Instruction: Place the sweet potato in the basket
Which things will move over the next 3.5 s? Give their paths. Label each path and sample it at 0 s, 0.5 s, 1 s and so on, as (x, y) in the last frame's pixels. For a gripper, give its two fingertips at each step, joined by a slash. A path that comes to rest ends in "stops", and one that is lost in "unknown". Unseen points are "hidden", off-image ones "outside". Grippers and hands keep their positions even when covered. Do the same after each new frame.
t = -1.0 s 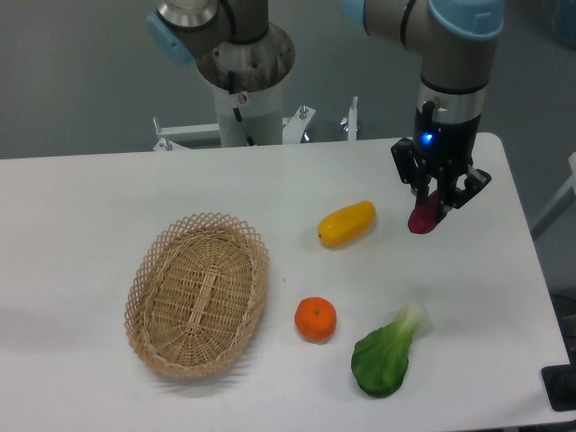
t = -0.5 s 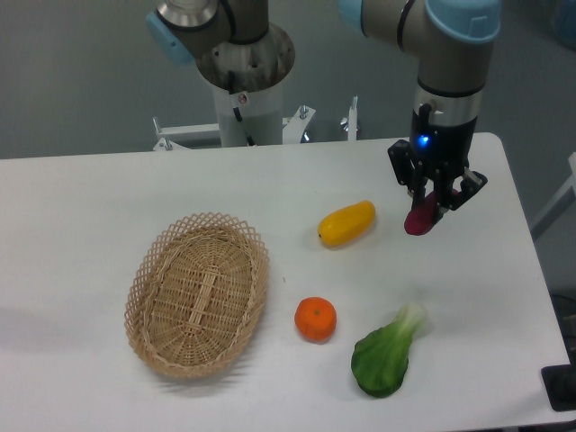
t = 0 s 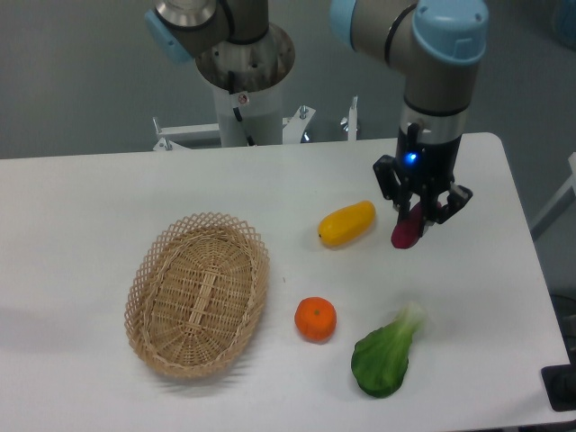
purple sweet potato: (409, 227) (355, 252) (300, 264) (245, 277) (201, 289) (196, 298) stops
gripper: (422, 230)/(409, 224) (364, 258)/(351, 253) (270, 266)/(257, 262) (223, 286)/(211, 283) (201, 296)/(190, 290) (210, 301)/(171, 281) (229, 309)/(182, 295) (335, 275)/(281, 266)

